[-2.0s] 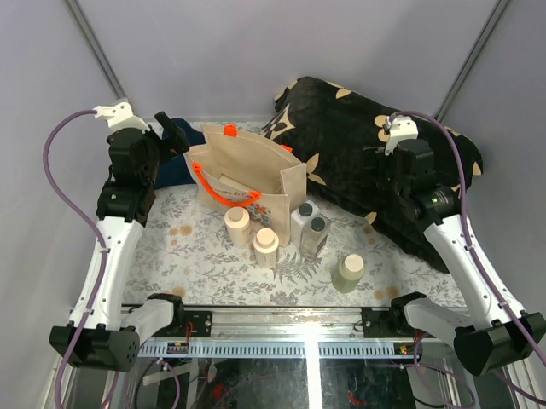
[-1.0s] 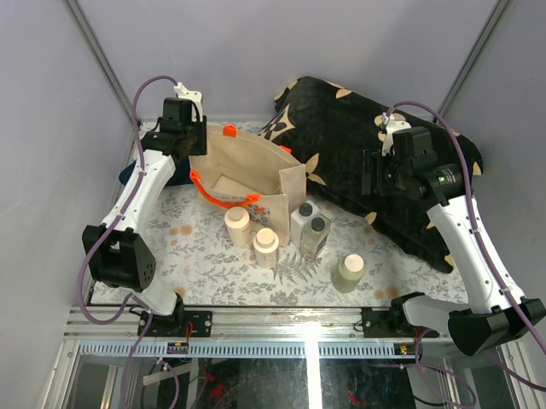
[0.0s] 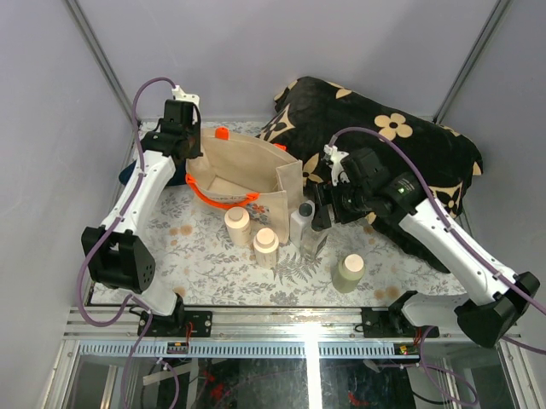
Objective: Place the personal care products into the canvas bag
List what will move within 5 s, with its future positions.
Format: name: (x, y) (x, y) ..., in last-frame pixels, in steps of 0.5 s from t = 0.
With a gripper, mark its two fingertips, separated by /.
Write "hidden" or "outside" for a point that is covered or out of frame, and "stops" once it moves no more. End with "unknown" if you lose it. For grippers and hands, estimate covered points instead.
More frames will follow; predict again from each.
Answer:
clear bottle with dark cap: (315, 238) (315, 238) (314, 239) (322, 242) (331, 236) (335, 203) (324, 151) (305, 142) (267, 149) (246, 169) (253, 165)
robot's left gripper: (191, 150)/(192, 150) (192, 151)/(192, 151) (195, 151)/(195, 151) (196, 152)/(196, 152) (197, 152)/(197, 152) (198, 152)/(198, 152) (199, 152)/(199, 152) (199, 151)/(199, 151) (199, 151)/(200, 151) (200, 151)/(201, 151) (204, 148)/(204, 148)
robot's right gripper: (313, 224)/(334, 217) (311, 217)/(338, 221) (308, 226)/(334, 235) (314, 237)/(334, 241) (322, 236)/(339, 237) (328, 193)/(346, 192) (316, 158)/(335, 154) (311, 140)/(329, 132) (274, 151)/(288, 143) (248, 165)/(261, 157) (249, 161)/(263, 154)

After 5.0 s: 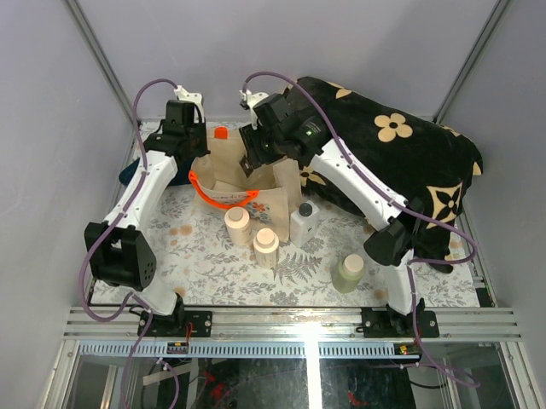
clear bottle with dark cap: (254, 164) (271, 180) (275, 189) (272, 196) stops
robot's right gripper: (250, 161)/(264, 154) (266, 181)/(280, 175) (268, 189)/(283, 184) (268, 198)/(282, 192) (262, 192)/(286, 181) (286, 164)/(319, 154) (306, 204)/(339, 203) (298, 203)/(326, 212) (293, 213)/(320, 222) (301, 213)/(318, 218) (301, 218)/(322, 221)

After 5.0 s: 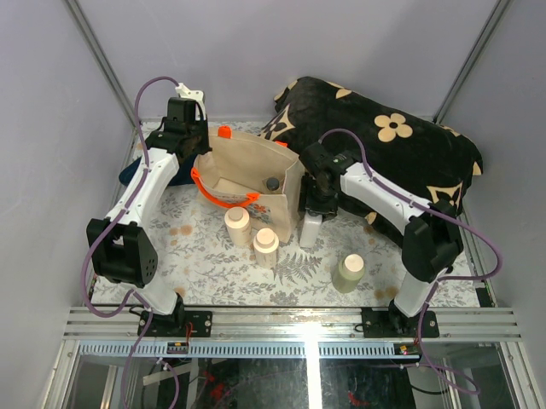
clear bottle with dark cap: (272, 197) (272, 197) (272, 197) (272, 197) (272, 197) (273, 197) (278, 195) (284, 193) stops
white bottle with dark cap: (312, 224) (330, 204) (329, 147) (282, 137) (248, 167) (252, 180) (263, 189) stops
robot's right gripper: (302, 218)/(320, 221) (322, 205)/(339, 205) (330, 138)/(349, 136) (273, 136)/(289, 130) (233, 173)/(246, 165) (241, 184)/(255, 177) (254, 190)/(268, 185) (263, 190)/(278, 186) (253, 171)/(279, 164) (297, 167)/(331, 161) (329, 231)/(362, 226)

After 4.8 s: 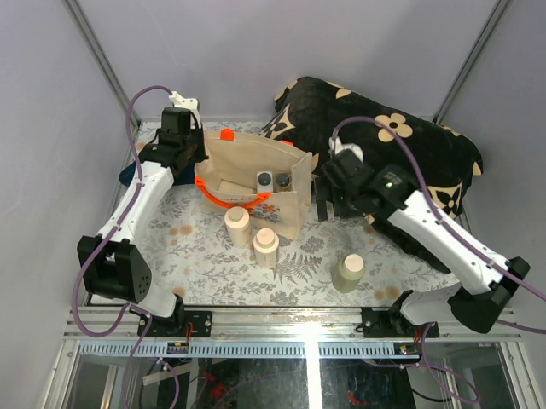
white bottle with dark cap: (264, 192) (264, 192) (264, 192) (264, 192) (264, 192) (264, 192) (264, 192) (264, 192) (265, 192) (269, 192) (276, 193)
green bottle with cream cap: (348, 273) (348, 273) (348, 273) (348, 273) (339, 234) (316, 188) (281, 168) (247, 173) (245, 180) (248, 187) (254, 191)
robot's right gripper: (324, 216)/(357, 211) (337, 253)/(369, 250) (335, 271)/(366, 268) (336, 271)/(361, 268) (328, 239)/(354, 235) (304, 190)/(331, 184) (279, 162)/(302, 152) (239, 164)/(259, 154) (233, 179)/(252, 167) (239, 187)/(257, 175) (249, 191)/(267, 178)

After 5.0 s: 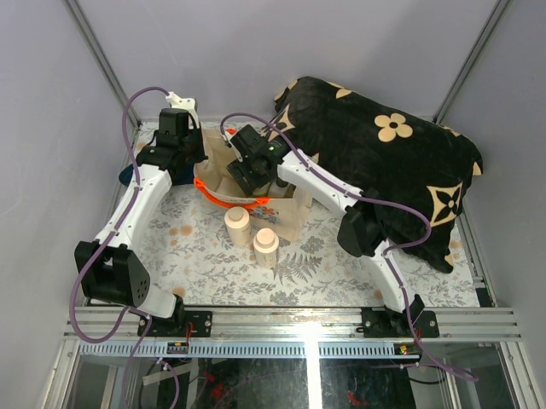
beige bottle: (266, 248) (266, 248) (266, 248) (266, 248) (266, 248) (266, 248) (266, 248) (266, 245) (268, 218) (272, 164) (249, 164)
robot's right gripper: (249, 192)/(267, 178) (248, 183)/(272, 166) (280, 198)/(306, 178) (266, 245)/(287, 220) (258, 258)/(276, 234) (256, 260)/(272, 236) (259, 257)/(272, 238) (265, 257)/(278, 238) (256, 222)/(276, 203) (267, 162)/(291, 148) (243, 164)/(263, 151)

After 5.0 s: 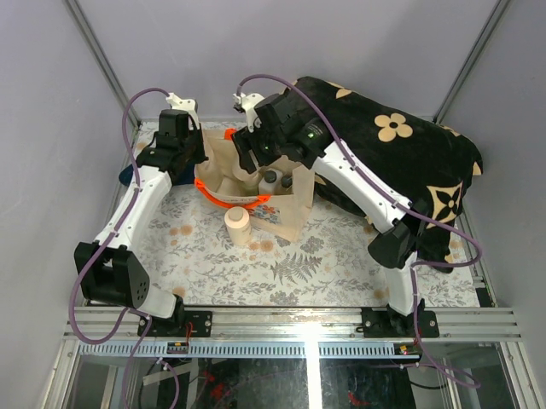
green bottle with cream cap: (249, 186) (249, 186) (252, 186) (255, 189) (253, 197) (252, 197) (251, 193) hidden hidden hidden (252, 192)
beige bottle: (247, 164) (228, 161) (235, 166) (239, 170) (241, 176) (238, 177) (236, 178) (235, 177) (236, 177) hidden (236, 178)
robot's right gripper: (242, 164)/(262, 151) (224, 162)/(242, 149) (231, 169)/(248, 156) (239, 170)/(256, 156) (240, 179)/(256, 165) (239, 182)/(260, 165) (251, 160)/(277, 143) (247, 195)/(273, 173) (244, 225)/(267, 200) (240, 216)/(263, 190) (231, 236)/(250, 209)

